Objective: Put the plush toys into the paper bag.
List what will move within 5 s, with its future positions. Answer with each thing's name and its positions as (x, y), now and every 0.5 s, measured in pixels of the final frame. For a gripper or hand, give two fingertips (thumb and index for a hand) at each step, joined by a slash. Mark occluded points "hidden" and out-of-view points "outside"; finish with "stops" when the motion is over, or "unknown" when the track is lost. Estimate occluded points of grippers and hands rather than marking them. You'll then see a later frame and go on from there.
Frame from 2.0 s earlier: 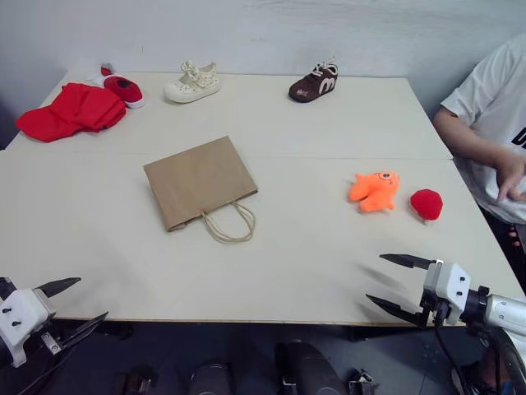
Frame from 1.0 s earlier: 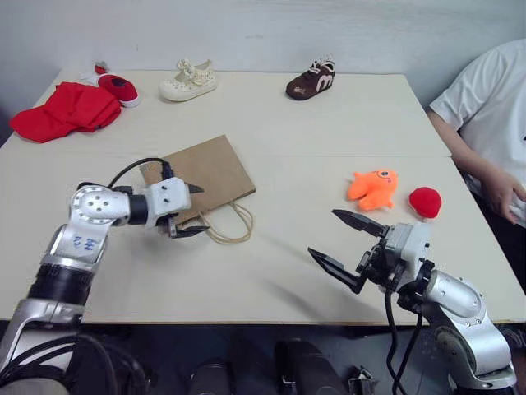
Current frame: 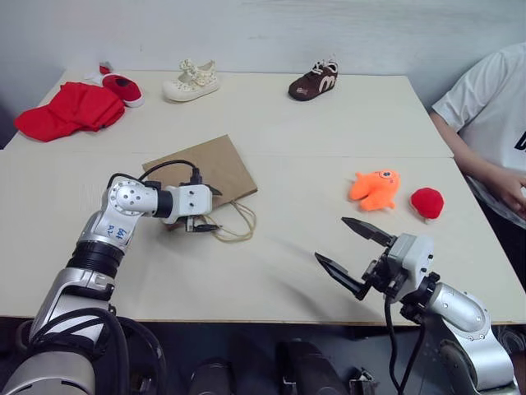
brown paper bag: (201, 184) (201, 182) (202, 182) (203, 182) (202, 182) (202, 182) (211, 190) (228, 206) (238, 216) (218, 212) (219, 218)
left gripper: (223, 194)/(222, 226) (250, 202)/(249, 211) (251, 196)/(251, 209) (224, 200)/(223, 231) (226, 201)/(222, 235) (228, 205)/(225, 227) (241, 208)/(241, 213) (260, 197)/(260, 201) (266, 198)/(266, 202) (231, 138)/(232, 142) (236, 159)/(237, 162)
right gripper: (341, 218)/(314, 253) (321, 221)/(301, 246) (296, 228)/(290, 237) (300, 235)/(299, 239) (303, 236)/(302, 239) (304, 236)/(303, 239) (302, 235)/(302, 238) (279, 230)/(278, 234) (225, 222)/(224, 225) (212, 216)/(209, 230) (226, 229)/(225, 232)

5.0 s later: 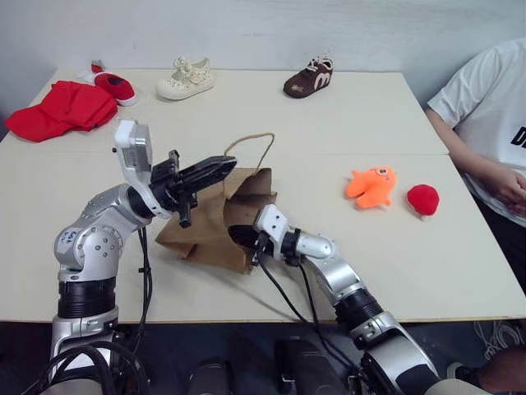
brown paper bag: (219, 218) (220, 220) (220, 222) (220, 221) (221, 220) (225, 223) (225, 224) (220, 233) (228, 232) (224, 234) (222, 234)
orange plush toy: (372, 187) (371, 186) (371, 186) (365, 185) (356, 186) (279, 221) (244, 231) (244, 244) (246, 246) (243, 246) (241, 245)
red plush mushroom: (423, 201) (423, 200) (423, 199) (424, 197) (427, 197) (431, 200) (427, 198) (424, 197) (434, 201) (425, 199) (413, 195)
left gripper: (236, 159)/(237, 162) (241, 170)/(242, 174) (246, 182)/(247, 185) (249, 185)/(250, 188) (251, 189)/(252, 193) (255, 186)/(256, 189) (269, 188)/(270, 192) (266, 192)/(266, 195) (261, 197)/(262, 201) (257, 194)/(258, 197) (253, 191)/(253, 194)
right gripper: (226, 229)/(225, 232) (327, 237)/(309, 244) (428, 244)/(393, 255) (417, 210)/(391, 218) (366, 187)/(361, 192) (280, 215)/(279, 220) (230, 218)/(230, 224) (231, 221)/(228, 242) (344, 199)/(328, 225) (382, 199)/(364, 219) (389, 193)/(377, 207)

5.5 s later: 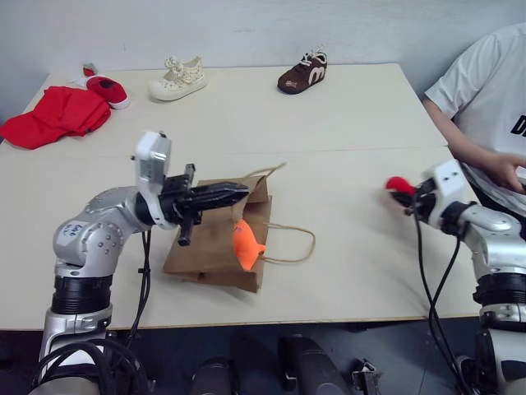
brown paper bag: (220, 234) (211, 234) (201, 236) (191, 239) (197, 236) (205, 231) (216, 226) (226, 220) (247, 208) stops
orange plush toy: (240, 244) (230, 245) (221, 249) (212, 253) (216, 255) (221, 252) (227, 245) (232, 238) (250, 227) (255, 224) (254, 223)
red plush mushroom: (401, 192) (323, 204) (269, 216) (215, 228) (224, 226) (229, 222) (234, 215) (238, 208) (265, 201) stops
left gripper: (249, 188)/(249, 192) (239, 191)/(240, 194) (233, 200)/(233, 204) (227, 210)/(227, 213) (227, 200)/(227, 203) (228, 192)/(228, 195) (227, 189)/(228, 193) (227, 187)/(228, 191) (230, 169)/(231, 172) (234, 164)/(236, 170) (210, 179)/(219, 199)
right gripper: (395, 187)/(390, 194) (316, 203)/(312, 209) (261, 214)/(258, 221) (205, 225)/(203, 233) (282, 238)/(281, 242) (316, 247)/(316, 249) (312, 215)/(312, 218) (308, 184)/(307, 186) (323, 150)/(322, 153) (326, 164)/(325, 167) (321, 196)/(319, 202)
human hand: (524, 163)/(522, 191) (524, 163)/(521, 190) (524, 164)/(518, 190) (524, 165)/(515, 189) (524, 183)/(510, 207) (520, 185)/(504, 211) (513, 180)/(497, 203) (505, 174)/(490, 195) (506, 173)/(490, 194) (513, 176)/(495, 196) (514, 181)/(494, 196)

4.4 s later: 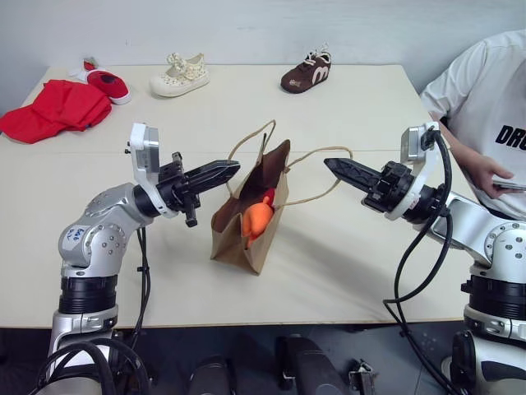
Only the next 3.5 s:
brown paper bag: (251, 209) (251, 207) (251, 207) (250, 202) (249, 199) (253, 202) (262, 212) (271, 223)
orange plush toy: (255, 224) (254, 223) (254, 222) (247, 216) hidden hidden hidden hidden
left gripper: (239, 163)/(240, 166) (213, 170)/(220, 187) (197, 214)/(214, 250) (209, 209)/(232, 244) (220, 205)/(238, 229) (222, 202)/(233, 216) (218, 200)/(231, 222) (213, 197)/(229, 228)
right gripper: (325, 160)/(324, 162) (331, 181)/(329, 185) (281, 254)/(279, 271) (246, 248)/(246, 255) (232, 246)/(232, 249) (252, 249)/(252, 252) (297, 254)/(297, 256) (342, 258)/(341, 261)
human hand: (512, 175)/(496, 197) (514, 181)/(494, 194) (512, 183)/(493, 201) (509, 186)/(494, 203) (511, 182)/(494, 200) (516, 180)/(497, 197) stops

